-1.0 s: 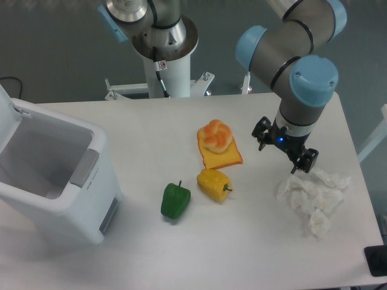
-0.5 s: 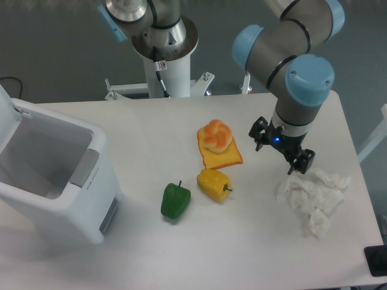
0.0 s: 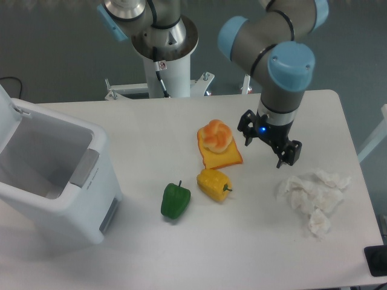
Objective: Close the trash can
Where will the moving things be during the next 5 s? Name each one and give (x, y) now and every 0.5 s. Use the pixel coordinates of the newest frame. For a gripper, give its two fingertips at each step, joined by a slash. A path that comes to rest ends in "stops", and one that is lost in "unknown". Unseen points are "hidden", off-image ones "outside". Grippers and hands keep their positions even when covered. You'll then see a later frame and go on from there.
gripper: (279, 164)/(250, 144) (271, 151)/(237, 136) (227, 123)/(188, 112) (161, 114)/(122, 101) (90, 94)/(56, 76) (44, 87)/(13, 63) (18, 89)/outside (12, 94)/outside (15, 96)/outside (38, 103)/outside (55, 115)/(12, 95)

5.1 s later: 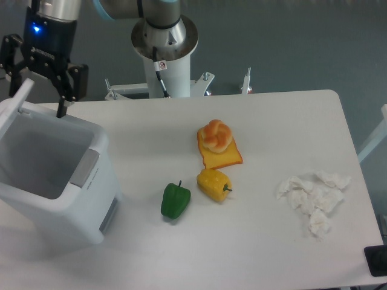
white trash can lid: (5, 117) (19, 134) (31, 144) (37, 148) (40, 151) stops
gripper: (58, 116)/(15, 96) (81, 125)/(36, 108) (89, 141)/(45, 125) (96, 152)/(52, 136) (107, 163)/(64, 149) (108, 168)/(63, 155) (109, 172)/(65, 159) (109, 173)/(65, 159) (137, 171)/(91, 160) (216, 179)/(172, 168) (285, 183)/(246, 171)

